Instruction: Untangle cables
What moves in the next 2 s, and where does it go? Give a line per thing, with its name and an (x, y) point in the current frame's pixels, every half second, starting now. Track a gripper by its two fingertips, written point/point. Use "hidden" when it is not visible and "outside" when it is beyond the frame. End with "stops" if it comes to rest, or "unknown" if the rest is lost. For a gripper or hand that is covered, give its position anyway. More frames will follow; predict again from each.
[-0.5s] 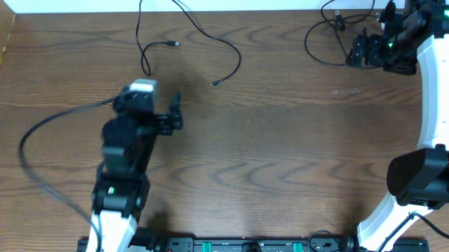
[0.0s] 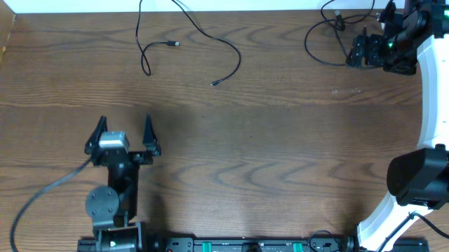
robot's left gripper: (109, 117)/(149, 116) (121, 140)/(156, 138) stops

